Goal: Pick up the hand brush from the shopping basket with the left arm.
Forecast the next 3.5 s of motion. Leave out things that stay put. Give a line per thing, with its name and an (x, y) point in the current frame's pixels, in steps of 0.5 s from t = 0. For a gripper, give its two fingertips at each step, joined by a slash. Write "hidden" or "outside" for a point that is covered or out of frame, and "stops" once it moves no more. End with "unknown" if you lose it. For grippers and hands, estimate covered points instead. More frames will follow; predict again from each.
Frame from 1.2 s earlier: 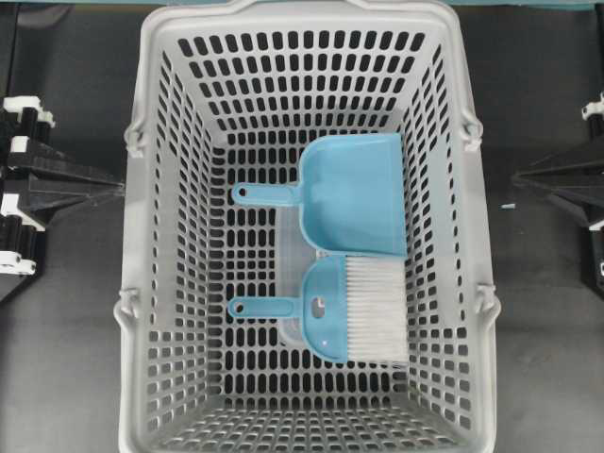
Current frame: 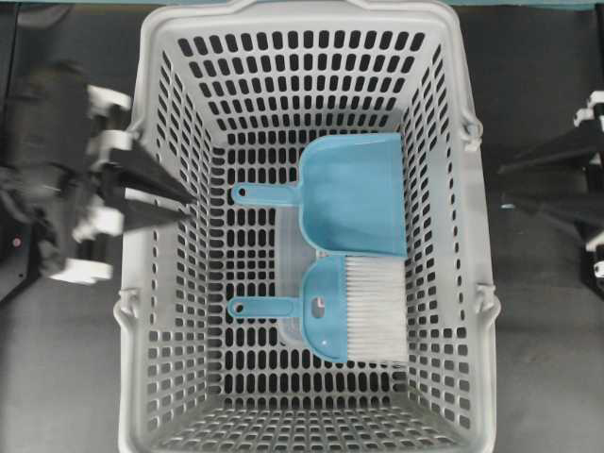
blue hand brush: (336, 309) (336, 309) (336, 309) (336, 309) (339, 309) (347, 310) (352, 302) (357, 291)
robot's left gripper: (200, 200)/(196, 226) (282, 235)/(275, 310) (276, 270)/(276, 337) (261, 275)/(260, 338) (271, 300)/(270, 322) (279, 304)/(278, 328) (283, 271)/(279, 301) (290, 272)/(286, 302)
robot's right gripper: (521, 219)/(518, 172) (531, 235)/(524, 155) (537, 233)/(530, 153) (539, 235)/(532, 155) stops

